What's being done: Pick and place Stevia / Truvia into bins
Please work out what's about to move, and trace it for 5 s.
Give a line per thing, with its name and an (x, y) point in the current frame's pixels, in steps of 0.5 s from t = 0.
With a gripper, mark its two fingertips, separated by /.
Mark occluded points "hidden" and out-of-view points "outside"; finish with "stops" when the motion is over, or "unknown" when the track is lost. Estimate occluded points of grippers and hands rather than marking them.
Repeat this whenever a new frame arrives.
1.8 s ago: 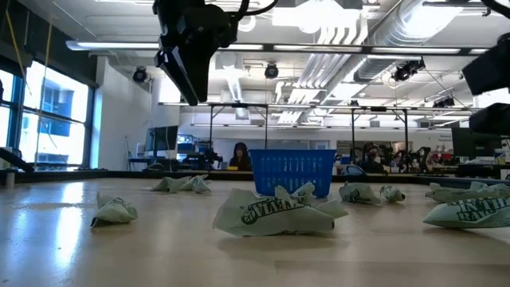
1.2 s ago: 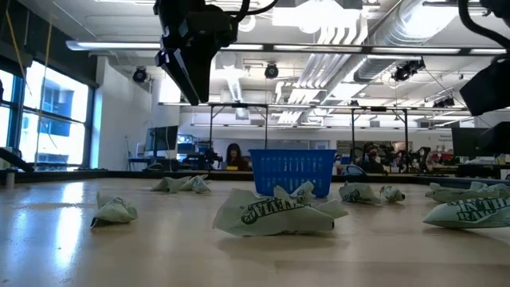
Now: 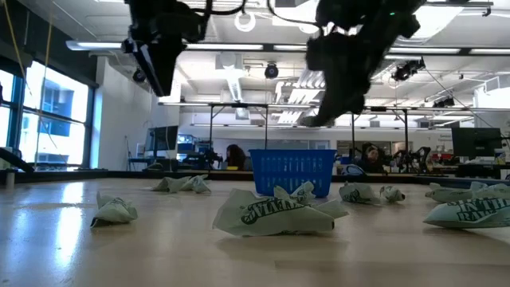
crumpled sweetener packet: (167, 185) (167, 185) (168, 185) (168, 185) (164, 184) (174, 151) (282, 124) hidden hidden hidden hidden
crumpled sweetener packet: (175, 183) (175, 183) (175, 183) (175, 183) (175, 183) (175, 183) (175, 183) (175, 183) (175, 183) (175, 184) (227, 131)
robot's left gripper: (161, 97)/(169, 96) (146, 129)/(155, 124) (159, 158)/(176, 149) (180, 165)/(170, 168) (172, 190)/(155, 195) (178, 158)/(176, 158) (287, 127)/(286, 126) (232, 130)/(228, 129) (172, 167)/(180, 164) (174, 190)/(183, 192) (188, 173)/(189, 173)
robot's right gripper: (315, 125)/(315, 126) (308, 117)/(312, 117) (362, 131)/(365, 128) (366, 126)/(364, 124) (364, 103)/(368, 102) (372, 94)/(375, 94) (377, 91)/(381, 90) (402, 109)/(400, 109) (388, 117)/(388, 120) stops

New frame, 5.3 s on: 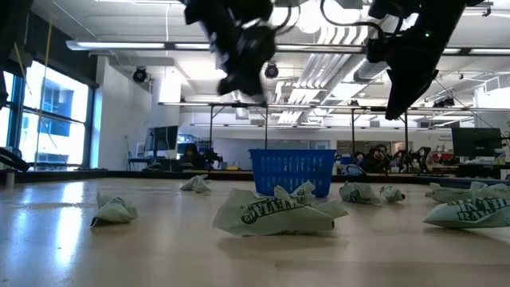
crumpled sweetener packet: (195, 184) (195, 184) (195, 184) (195, 184) (195, 184) (195, 184) (195, 184) (198, 184) (220, 165) (244, 136) (190, 185)
crumpled sweetener packet: (488, 191) (488, 191) (488, 191) (488, 191) (476, 182) (428, 188) (394, 195) stops
crumpled sweetener packet: (392, 194) (392, 194) (392, 194) (392, 194) (392, 194) (403, 191) (410, 190) stops
robot's left gripper: (264, 108)/(265, 107) (307, 136)/(313, 130) (263, 117)/(273, 105) (219, 98)/(224, 92) (184, 114)/(186, 111) (149, 153)/(153, 148) (173, 152)/(178, 146) (193, 184)/(201, 179) (209, 188)/(212, 188) (248, 123)/(249, 122) (195, 158)/(200, 156)
robot's right gripper: (388, 119)/(392, 119) (415, 117)/(410, 122) (499, 133)/(460, 139) outside/(489, 184) outside/(508, 207) (375, 111)/(375, 111) (308, 118)/(312, 127) (346, 110)/(353, 116) (363, 110)/(366, 113) (379, 88)/(382, 91) (380, 82)/(383, 85)

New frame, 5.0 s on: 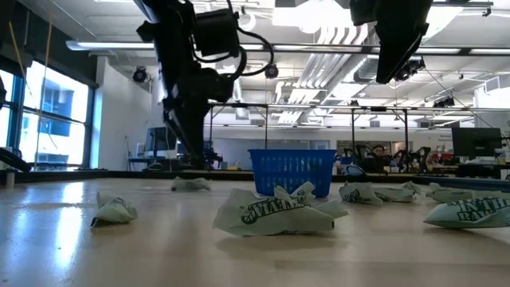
crumpled sweetener packet: (190, 185) (190, 186) (190, 186) (190, 186) (190, 186) (190, 186) (190, 186) (190, 186) (242, 116) hidden hidden
robot's left gripper: (195, 158)/(200, 156) (193, 159)/(204, 157) (179, 194)/(185, 197) (213, 169)/(214, 169) (296, 100)/(298, 98) (239, 115)/(244, 105) (202, 165)/(198, 164) (196, 192)/(192, 194) (235, 124)/(235, 124) (286, 128)/(288, 120) (238, 83)/(242, 67)
robot's right gripper: (380, 82)/(383, 85) (380, 83)/(383, 85) (379, 83)/(383, 85) (378, 86)/(382, 87) (385, 87)/(386, 88) (394, 83)/(392, 84) (432, 118)/(423, 121) (434, 121)/(425, 123) (443, 120)/(430, 121) (485, 147)/(450, 149) (467, 182)/(427, 177)

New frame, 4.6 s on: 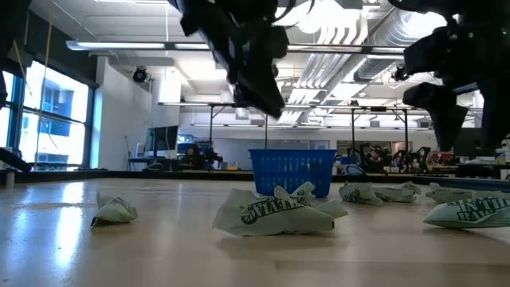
crumpled sweetener packet: (410, 190) (410, 190) (404, 189) (392, 188) stops
crumpled sweetener packet: (443, 190) (447, 188) (432, 180) (365, 146) (303, 111) hidden hidden hidden hidden hidden hidden
crumpled sweetener packet: (114, 210) (114, 210) (114, 210) (114, 210) (114, 210) (114, 210) (114, 210) (116, 210) (205, 153) (276, 108) hidden
robot's left gripper: (280, 119)/(284, 108) (235, 77)/(238, 61) (215, 78)/(218, 68) (164, 130)/(164, 126) (142, 149)/(138, 135) (124, 141)/(98, 127) (125, 124)/(74, 112) (125, 204)/(75, 207) (164, 171)/(157, 171) (281, 123)/(280, 123) (212, 93)/(208, 75)
robot's right gripper: (484, 151)/(445, 153) (465, 191)/(428, 186) (463, 208)/(446, 205) (362, 128)/(362, 128) (302, 116)/(304, 123) (365, 79)/(365, 96) (461, 69)/(443, 88) (498, 62)/(475, 81) outside/(505, 81) outside/(490, 80) (486, 160)/(483, 161)

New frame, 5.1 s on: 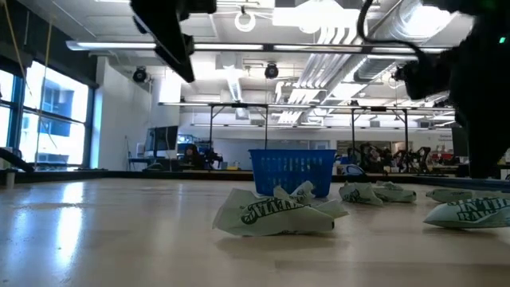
crumpled sweetener packet: (295, 195) (295, 195) (295, 195) (295, 195) (295, 195) (295, 195) (295, 197) (292, 95) hidden hidden hidden
robot's left gripper: (195, 83)/(188, 62) (180, 71)/(173, 51) (183, 72)/(176, 55) (183, 72)/(176, 55) (214, 99)/(199, 69) (281, 142)/(303, 125) (292, 203)/(316, 205) (283, 146)/(285, 145) (288, 149)/(290, 148) (258, 113)/(258, 104) (180, 141)/(171, 138)
robot's right gripper: (477, 177)/(477, 176) (457, 203)/(459, 201) (342, 108)/(343, 108) (292, 113)/(300, 123) (371, 51)/(381, 81) (445, 41)/(450, 74) (446, 45)/(451, 75) (445, 54)/(450, 80) (486, 42)/(481, 76) outside outside

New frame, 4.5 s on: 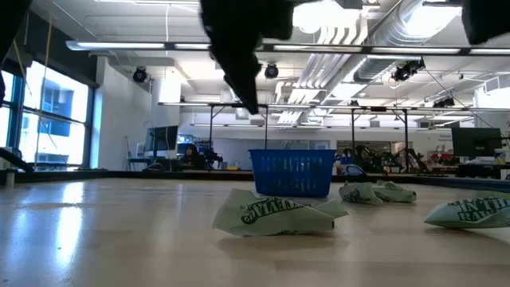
crumpled sweetener packet: (320, 210) (320, 210) (320, 210) (320, 210) (320, 210) (320, 210) (320, 210) (320, 210) hidden hidden (282, 106)
robot's left gripper: (258, 113)/(258, 104) (180, 141)/(171, 138) (164, 148)/(152, 146) (161, 148)/(148, 147) (149, 156)/(132, 152) (204, 134)/(186, 91) (263, 153)/(267, 116) (291, 193)/(300, 192) (244, 226)/(242, 237) (223, 102)/(223, 101) (279, 129)/(283, 127)
robot's right gripper: outside outside outside (405, 102)/(405, 102) (307, 114)/(312, 121) (382, 97)/(384, 108) (450, 86)/(448, 100) (468, 85)/(464, 100) (467, 89)/(463, 101) (436, 90)/(439, 100) (456, 95)/(457, 107)

